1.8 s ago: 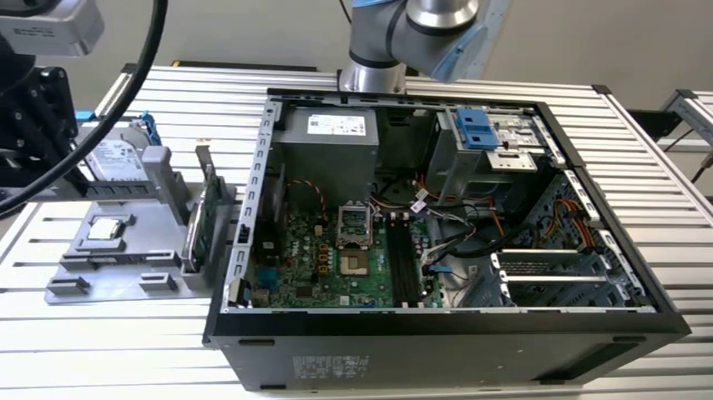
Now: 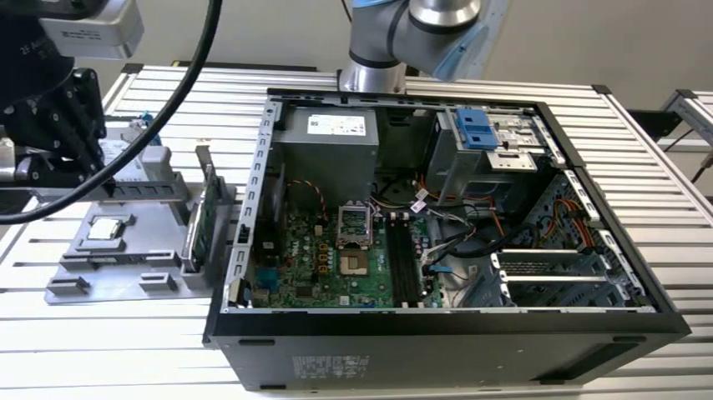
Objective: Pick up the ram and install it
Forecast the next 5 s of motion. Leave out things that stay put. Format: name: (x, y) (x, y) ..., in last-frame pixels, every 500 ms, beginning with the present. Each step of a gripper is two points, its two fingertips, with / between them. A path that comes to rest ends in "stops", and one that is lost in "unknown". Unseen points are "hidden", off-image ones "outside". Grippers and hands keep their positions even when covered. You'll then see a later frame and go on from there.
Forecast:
RAM stick: (115, 191) (122, 191) (130, 192) (138, 192) (145, 192) (153, 192) (163, 192) (172, 192) (180, 192) (189, 192) (199, 192)
gripper: (99, 192)/(99, 192) (107, 192)/(107, 192) (115, 192)/(115, 192) (123, 193)/(123, 193) (131, 193)/(131, 193) (140, 193)/(140, 193) (150, 193)/(150, 193) (160, 193)/(160, 193) (169, 193)/(169, 193) (179, 193)/(179, 193) (190, 193)/(190, 193)

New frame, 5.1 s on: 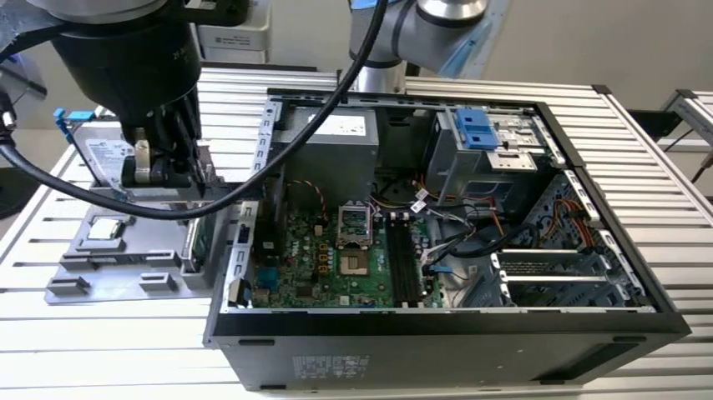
RAM stick: (200, 192) (211, 192) (222, 192) (232, 192) (242, 192) (252, 192) (262, 192) (273, 192) (284, 192) (294, 192) (305, 192)
gripper: (192, 193)/(192, 193) (203, 193)/(203, 193) (215, 193)/(215, 193) (226, 193)/(226, 193) (236, 193)/(236, 193) (247, 193)/(247, 193) (257, 193)/(257, 193) (268, 194)/(268, 194) (279, 194)/(279, 194) (289, 194)/(289, 194) (299, 194)/(299, 194)

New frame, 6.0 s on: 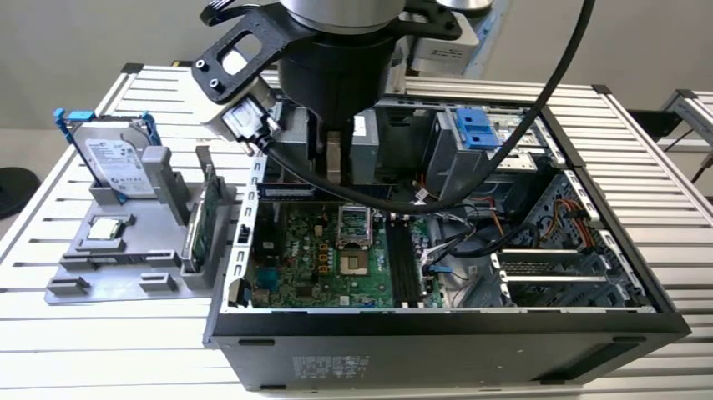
RAM stick: (325, 192) (336, 192) (347, 192) (356, 193) (365, 193) (370, 193) (375, 193) (378, 193) (382, 193) (389, 193) (397, 193)
gripper: (323, 194)/(323, 194) (335, 194)/(335, 194) (347, 194)/(347, 194) (356, 194)/(356, 194) (363, 194)/(363, 194) (370, 194)/(370, 194) (371, 194)/(371, 194) (373, 194)/(373, 194) (377, 194)/(377, 194) (385, 195)/(385, 195) (392, 195)/(392, 195)

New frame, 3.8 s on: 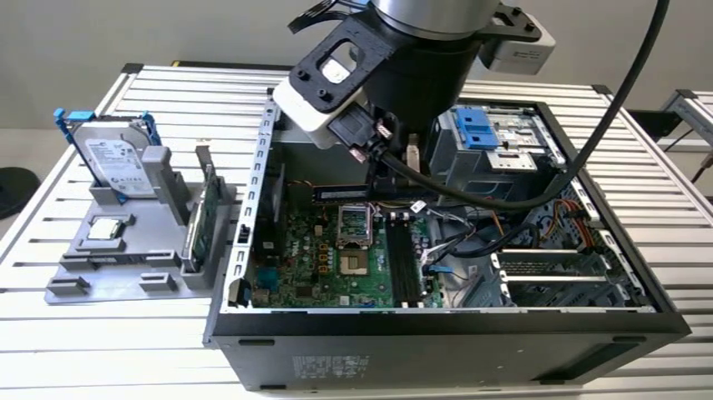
RAM stick: (380, 193) (386, 193) (394, 193) (402, 193) (409, 194) (415, 194) (416, 194) (419, 193) (424, 193) (429, 193) (436, 193)
gripper: (375, 194)/(375, 194) (381, 194)/(381, 194) (389, 195)/(389, 195) (397, 195)/(397, 195) (403, 195)/(403, 195) (409, 196)/(409, 196) (410, 196)/(410, 196) (413, 196)/(413, 196) (417, 196)/(417, 196) (423, 196)/(423, 196) (430, 197)/(430, 197)

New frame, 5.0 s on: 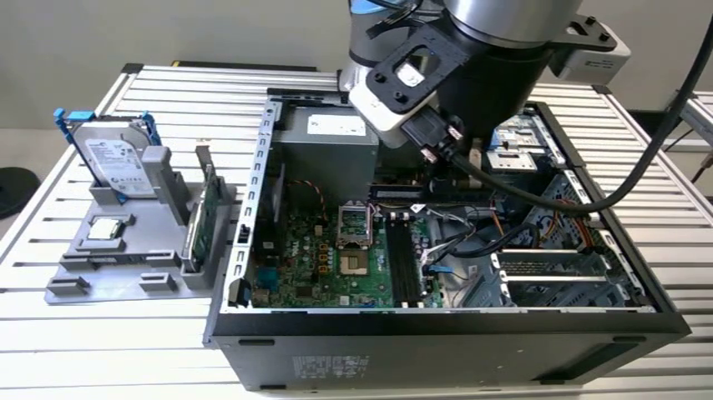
RAM stick: (436, 193) (437, 192) (439, 191) (443, 188) (446, 187) stops

